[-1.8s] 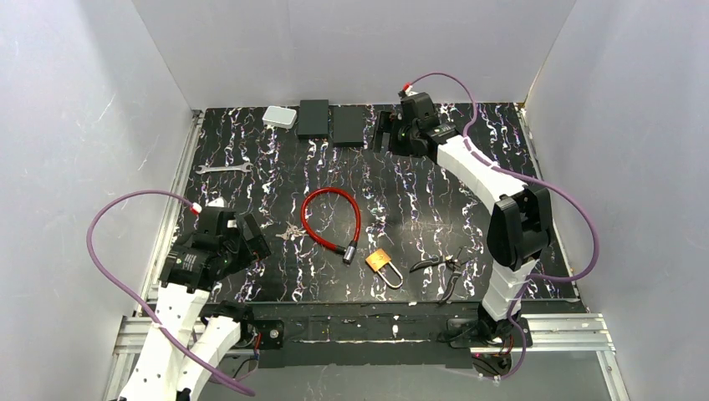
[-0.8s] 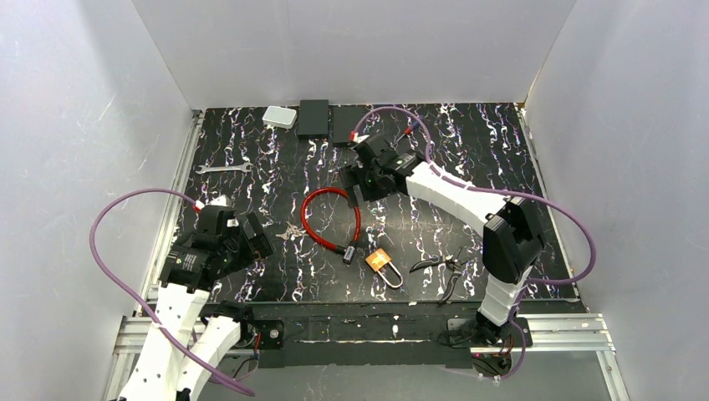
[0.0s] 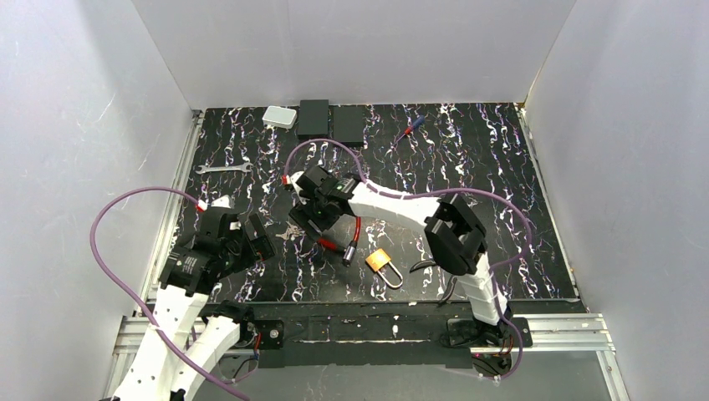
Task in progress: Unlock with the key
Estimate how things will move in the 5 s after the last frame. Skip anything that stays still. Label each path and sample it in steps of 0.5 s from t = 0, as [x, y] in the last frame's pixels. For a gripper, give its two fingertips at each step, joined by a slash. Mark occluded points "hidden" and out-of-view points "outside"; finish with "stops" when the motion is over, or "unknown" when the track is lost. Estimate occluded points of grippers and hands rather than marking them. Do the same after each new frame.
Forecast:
small silver keys: [290, 233] [289, 234] [289, 234] [288, 234] [292, 228] [299, 222] [303, 231] [305, 235] stops
robot's right gripper: [310, 237]/[327, 220] [286, 230]/[300, 221] [287, 232]/[297, 227] [290, 231]/[298, 227] [295, 230]/[296, 229] [298, 220]/[298, 220] [299, 215]/[299, 215] [298, 226]/[306, 223] [299, 230]/[308, 226] [296, 236]/[305, 234] [300, 236]/[310, 233]

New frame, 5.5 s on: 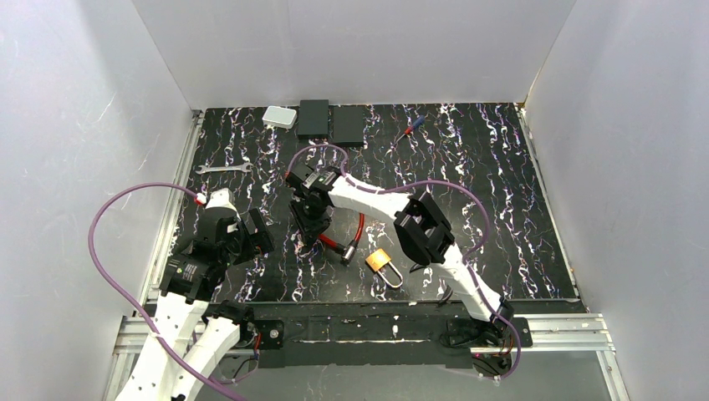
red cable lock: [336, 223] [343, 217] [351, 210] [360, 204] stops
robot's right gripper: [303, 241]/[313, 237] [309, 237]/[315, 234] [309, 239]/[319, 232] [325, 224]/[341, 214] [325, 218]/[342, 213] [328, 207]/[341, 208] [336, 209]/[339, 209] [327, 214]/[341, 210] [331, 218]/[344, 211] [341, 213]/[341, 213] [336, 212]/[336, 212]

